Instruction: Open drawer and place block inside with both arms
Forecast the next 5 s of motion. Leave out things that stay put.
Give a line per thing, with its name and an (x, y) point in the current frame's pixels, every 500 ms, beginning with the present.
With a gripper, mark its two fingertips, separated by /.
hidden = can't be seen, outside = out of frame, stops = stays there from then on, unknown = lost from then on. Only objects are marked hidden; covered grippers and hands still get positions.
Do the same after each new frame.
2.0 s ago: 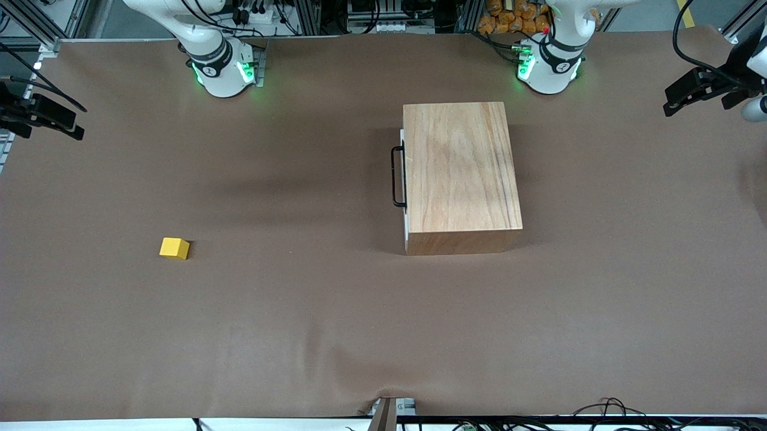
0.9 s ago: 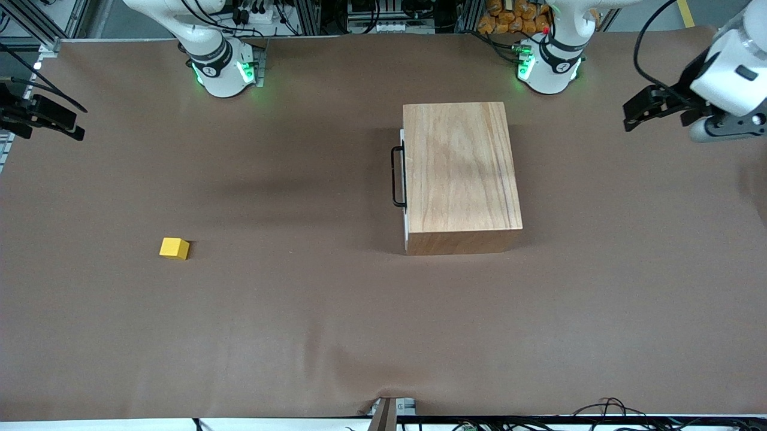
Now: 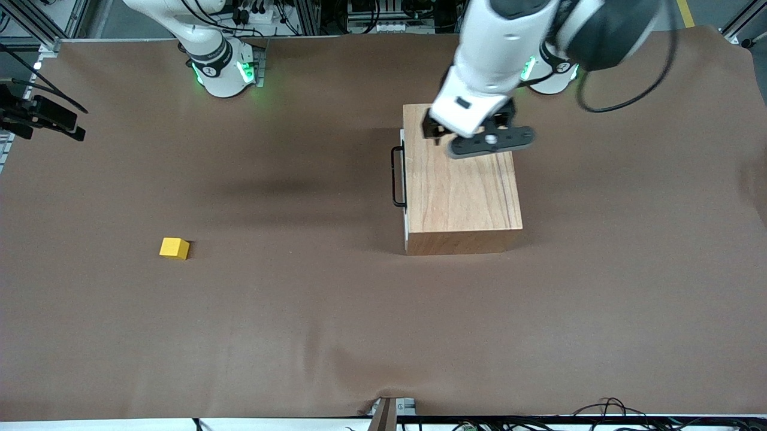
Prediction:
wooden drawer with black handle: (453, 177) (453, 177) (453, 177) (453, 177) (453, 177) (453, 177) (448, 177) (442, 177) (435, 177) (426, 177) (421, 177)
robot's left gripper: (435, 141)/(481, 134) (373, 156)/(414, 150) (347, 166)/(383, 161) (356, 175)/(388, 172) (364, 179)/(395, 177) (365, 181)/(395, 178) (358, 183)/(388, 180) (348, 185)/(380, 182) (340, 185)/(372, 182) (331, 183)/(363, 182) (325, 182)/(358, 181)

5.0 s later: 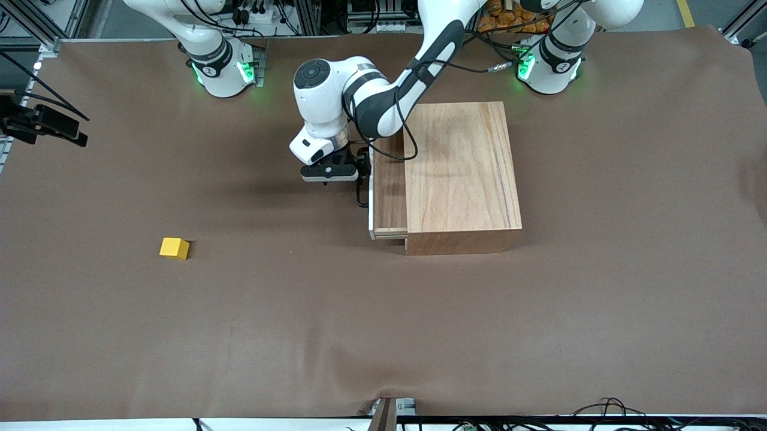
wooden drawer with black handle: (421, 177) (408, 177) (398, 177) stops
robot's left gripper: (325, 182)/(358, 181) (313, 180)/(346, 181) (303, 177)/(337, 178) (303, 171)/(337, 170) (353, 149)/(395, 142) (493, 161)/(543, 152) (582, 146)/(631, 141) (625, 151)/(674, 147) (651, 150)/(702, 146) (657, 149)/(708, 145) (659, 151)/(708, 147)
robot's right gripper: (37, 139)/(84, 142) (37, 140)/(84, 142) (33, 145)/(80, 149) (39, 158)/(82, 162) (25, 139)/(70, 143) (29, 98)/(75, 101) outside/(41, 79) (15, 59)/(72, 60) (71, 198)/(113, 201) (116, 247)/(152, 250) (141, 251)/(173, 253)

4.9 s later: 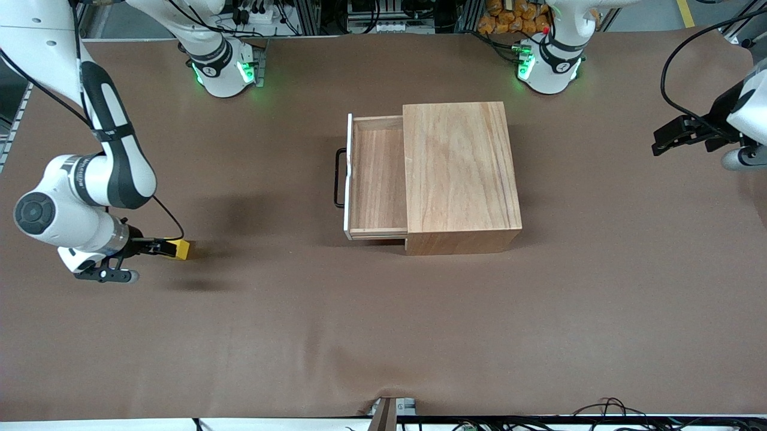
yellow block: (175, 249) (175, 249) (175, 249) (170, 245) (163, 239) (172, 226) (213, 205) (268, 190) (313, 186) (340, 191) (357, 194)
robot's left gripper: (657, 151)/(706, 147) (666, 148)/(716, 143) (666, 147)/(716, 142) (667, 144)/(716, 139) (667, 144)/(717, 138) (667, 143)/(717, 138) (670, 140)/(720, 134) (668, 134)/(720, 129) (660, 132)/(712, 128) (661, 131)/(713, 127) (666, 130)/(718, 125)
robot's right gripper: (138, 251)/(171, 253) (146, 248)/(176, 250) (149, 248)/(179, 251) (155, 249)/(180, 251) (156, 245)/(174, 247) (160, 227)/(180, 226) (199, 210)/(221, 206) (266, 186)/(288, 192) (299, 179)/(313, 195) (335, 186)/(339, 206) (354, 188)/(355, 208)

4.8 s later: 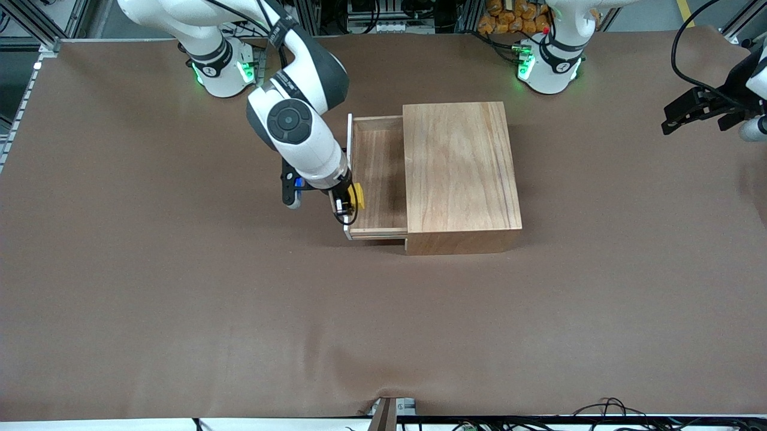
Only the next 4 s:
yellow block: (352, 196) (367, 190) (377, 189) stops
robot's left gripper: (666, 130)/(718, 126) (673, 120)/(727, 115) (686, 117)/(740, 111) (683, 121)/(736, 114) (683, 121)/(736, 114) (695, 116)/(748, 110) (685, 116)/(737, 111) (674, 113)/(724, 108) (668, 112)/(721, 107)
robot's right gripper: (349, 189)/(350, 209) (365, 182)/(366, 202) (379, 178)/(379, 197) (381, 175)/(381, 208) (336, 168)/(351, 202) (232, 176)/(265, 198) (100, 188)/(138, 193) (41, 147)/(87, 142) (30, 129)/(80, 127)

